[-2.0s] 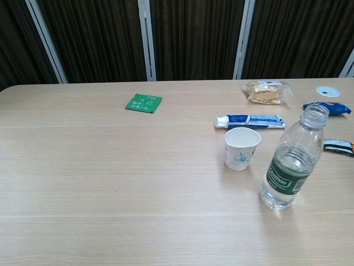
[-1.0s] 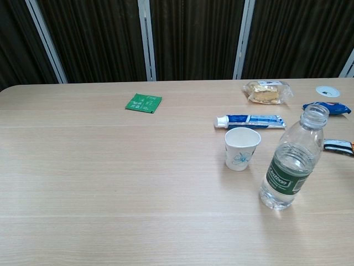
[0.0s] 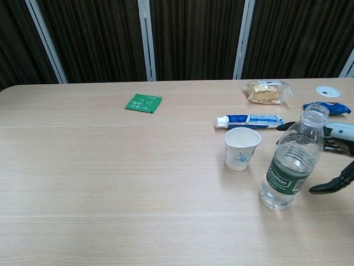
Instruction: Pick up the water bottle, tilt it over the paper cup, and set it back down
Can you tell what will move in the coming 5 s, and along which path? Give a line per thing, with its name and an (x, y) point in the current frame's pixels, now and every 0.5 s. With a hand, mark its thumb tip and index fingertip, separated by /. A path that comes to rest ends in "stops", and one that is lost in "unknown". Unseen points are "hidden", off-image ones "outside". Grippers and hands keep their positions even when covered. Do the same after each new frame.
clear water bottle with green label: (293, 160) (293, 160) (291, 158) (303, 146) (322, 111) (316, 100) (303, 106) (299, 107) stops
five-fingered robot hand: (309, 191)/(276, 128) (290, 186)/(262, 125) (281, 179)/(261, 144) (289, 167)/(276, 141) (303, 133)/(294, 109) (301, 120)/(296, 83) (295, 126)/(279, 90) (294, 127)/(276, 92) (298, 125)/(279, 92) (302, 123)/(281, 91) (303, 122)/(281, 91)

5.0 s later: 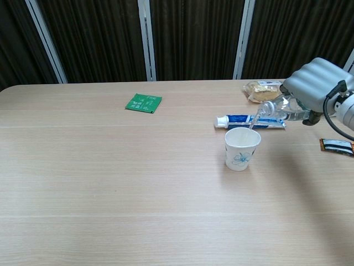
clear water bottle with green label: (299, 106) (300, 107) (312, 99) (330, 111) (315, 165) (278, 176) (278, 177) (287, 181) (291, 180) stops
five-fingered robot hand: (303, 122)/(281, 91) (299, 125)/(280, 91) (294, 118)/(293, 82) (309, 132)/(305, 111) (301, 193)/(286, 172) (264, 203)/(252, 177) (265, 205)/(239, 161) (276, 214)/(241, 150) (293, 216)/(253, 138) (345, 223)/(293, 146) (353, 195)/(329, 119)

